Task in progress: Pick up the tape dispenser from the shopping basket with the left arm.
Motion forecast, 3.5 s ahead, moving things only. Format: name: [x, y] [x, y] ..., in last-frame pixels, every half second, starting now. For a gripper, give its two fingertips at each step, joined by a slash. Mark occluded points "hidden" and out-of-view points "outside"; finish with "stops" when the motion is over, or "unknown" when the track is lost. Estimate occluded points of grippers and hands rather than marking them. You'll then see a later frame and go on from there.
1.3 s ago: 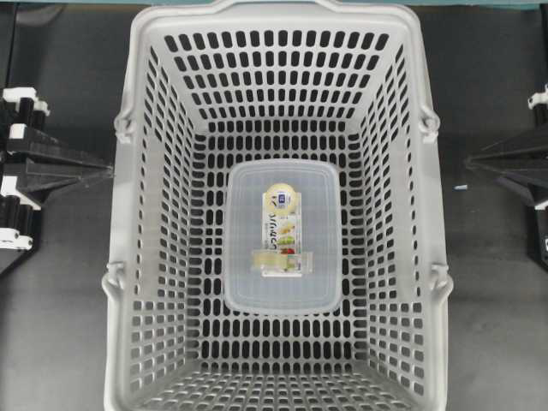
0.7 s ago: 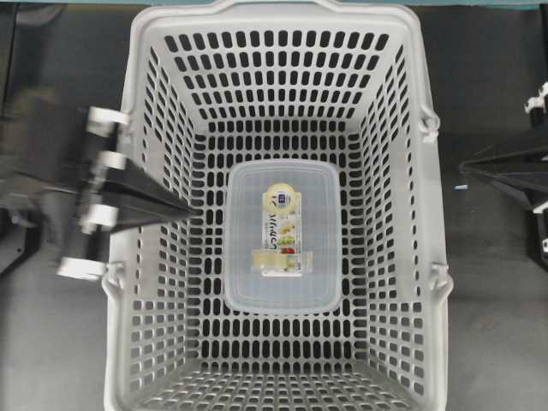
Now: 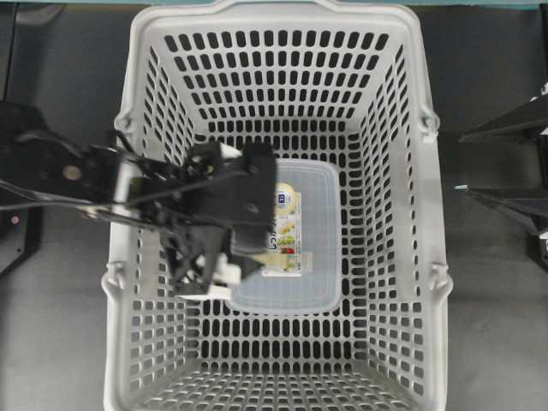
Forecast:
clear tape dispenser with yellowish roll: [282, 261] [282, 261] [293, 262] [296, 225] [296, 224] [297, 226] [301, 229] [301, 230]
left gripper: [265, 245]/[264, 265] [278, 236]/[272, 285] [277, 252]/[274, 265] [274, 214]/[271, 228] [274, 213]/[271, 228] [275, 215]/[272, 229] [278, 218]/[276, 232] [279, 218]/[277, 233]

